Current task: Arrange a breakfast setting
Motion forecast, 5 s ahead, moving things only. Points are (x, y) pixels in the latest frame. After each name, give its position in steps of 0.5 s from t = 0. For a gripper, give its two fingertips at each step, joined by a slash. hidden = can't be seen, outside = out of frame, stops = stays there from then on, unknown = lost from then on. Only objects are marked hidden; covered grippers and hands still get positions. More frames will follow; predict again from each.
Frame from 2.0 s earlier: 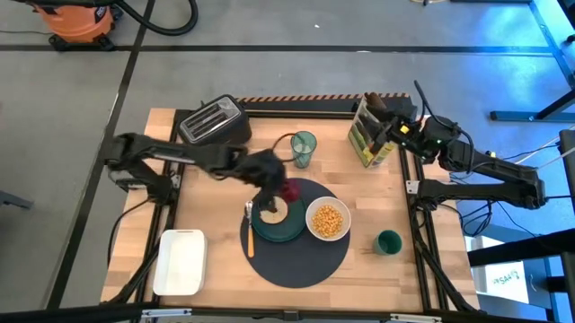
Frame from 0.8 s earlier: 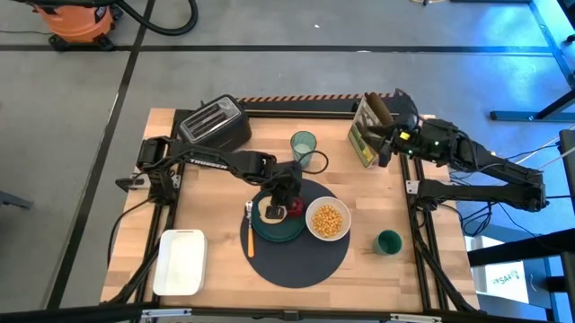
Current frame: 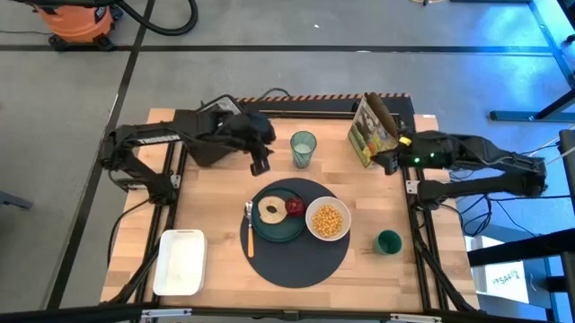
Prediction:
robot's left gripper: (272, 144)/(274, 152) (254, 158)/(256, 164) (264, 163)/(266, 170) (293, 142)/(294, 150) (307, 141)/(308, 148) (306, 144)/(306, 151) (308, 149)/(307, 156) (308, 161)/(307, 163) (305, 171)/(305, 171) (310, 183)/(310, 183) (306, 189)/(306, 189)
robot's right gripper: (371, 158)/(377, 155) (361, 202)/(369, 197) (375, 236)/(384, 230) (350, 213)/(359, 208) (339, 178)/(347, 172) (342, 165)/(350, 158) stops

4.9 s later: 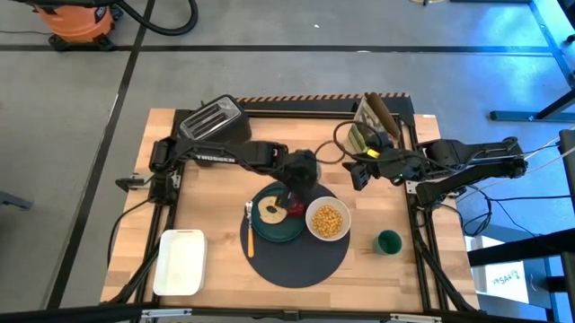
red apple: (295, 206) (290, 214) (287, 219) stops
dark green plate: (279, 214) (274, 222) (271, 226) stops
bagel half: (272, 210) (267, 216) (264, 220) stops
robot's left gripper: (307, 186)/(307, 186) (301, 204)/(301, 204) (302, 194)/(301, 195) (301, 195)/(300, 197) (304, 187)/(301, 194) (321, 158)/(319, 166) (290, 145)/(290, 146) (246, 155)/(246, 155) (234, 161)/(234, 161) (227, 171)/(227, 171) (221, 170)/(221, 170)
robot's right gripper: (343, 164)/(351, 158) (343, 165)/(351, 159) (343, 165)/(351, 159) (343, 166)/(351, 159) (343, 163)/(352, 157) (343, 149)/(349, 139) (322, 172)/(322, 171) (358, 136)/(358, 135) (369, 153)/(369, 152) (374, 170)/(374, 170) (369, 173)/(369, 173)

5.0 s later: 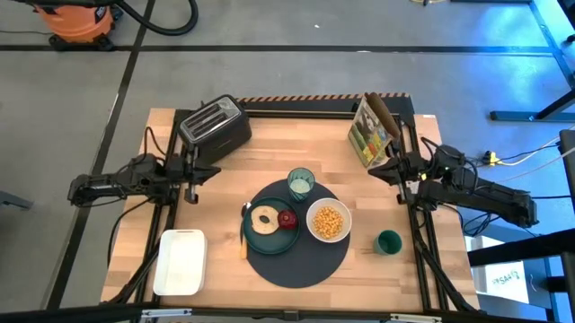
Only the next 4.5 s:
robot's left gripper: (222, 170)/(222, 170) (225, 179)/(225, 179) (225, 178)/(225, 178) (226, 184)/(226, 184) stops
robot's right gripper: (369, 173)/(369, 173) (374, 181)/(374, 181) (369, 195)/(369, 195) (366, 198)/(366, 198) stops

